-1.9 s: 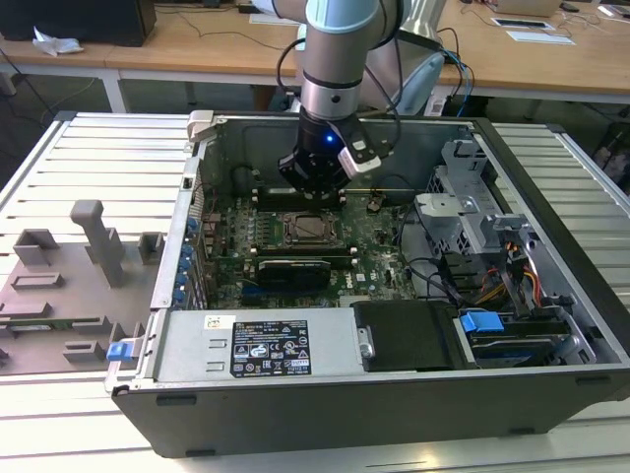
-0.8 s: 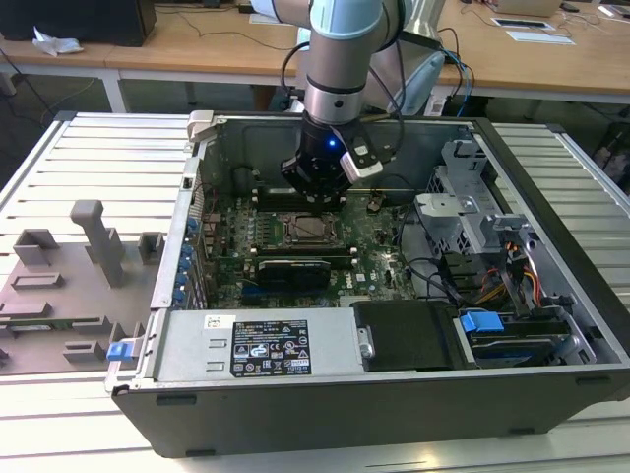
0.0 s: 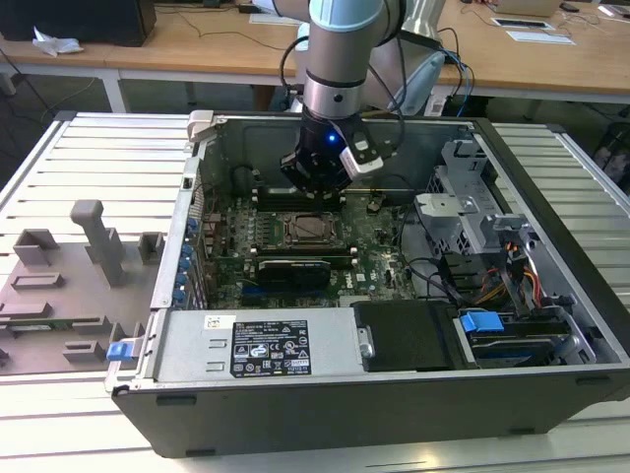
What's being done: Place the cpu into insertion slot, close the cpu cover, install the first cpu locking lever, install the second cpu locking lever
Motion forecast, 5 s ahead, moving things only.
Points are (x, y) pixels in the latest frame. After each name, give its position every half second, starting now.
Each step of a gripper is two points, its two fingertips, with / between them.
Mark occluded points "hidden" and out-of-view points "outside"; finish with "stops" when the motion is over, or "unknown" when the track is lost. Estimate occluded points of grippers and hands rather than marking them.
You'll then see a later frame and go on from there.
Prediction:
gripper: (316, 210)/(316, 210) (313, 227)/(312, 227) (314, 216)/(313, 216) (315, 206)/(314, 206) (315, 201)/(315, 201) (315, 201)/(315, 201) (315, 201)/(315, 201) (315, 201)/(315, 201) (315, 204)/(315, 204) (316, 209)/(315, 209) (315, 218)/(315, 218)

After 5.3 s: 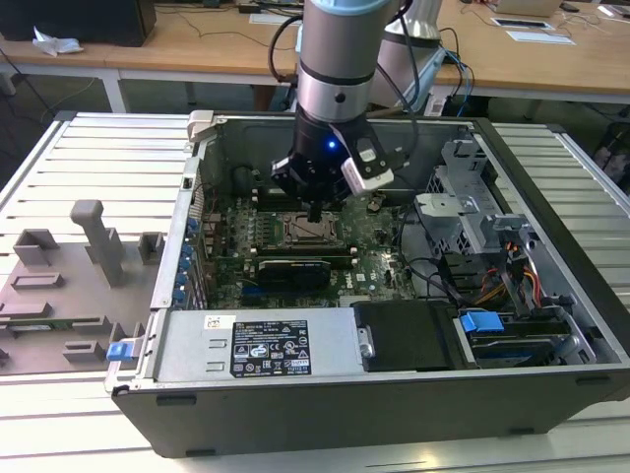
metal cpu locking lever: (310, 232) (310, 232) (310, 233) (309, 235) (307, 241) stops
gripper: (314, 220)/(314, 220) (313, 226)/(312, 226) (312, 232)/(312, 232) (307, 233)/(306, 233) (302, 240)/(302, 240) (297, 243)/(297, 243) (291, 243)/(290, 243) (288, 244)/(287, 244) (283, 244)/(282, 244) (282, 248)/(282, 248) (283, 241)/(282, 241)

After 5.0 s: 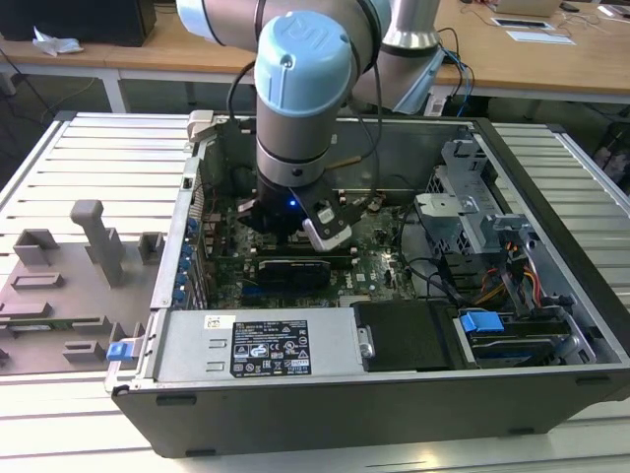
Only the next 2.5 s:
gripper: (283, 241)/(282, 241) (297, 238)/(297, 238) (308, 235)/(308, 235) (312, 231)/(312, 231) (313, 229)/(313, 229) (315, 217)/(314, 217)

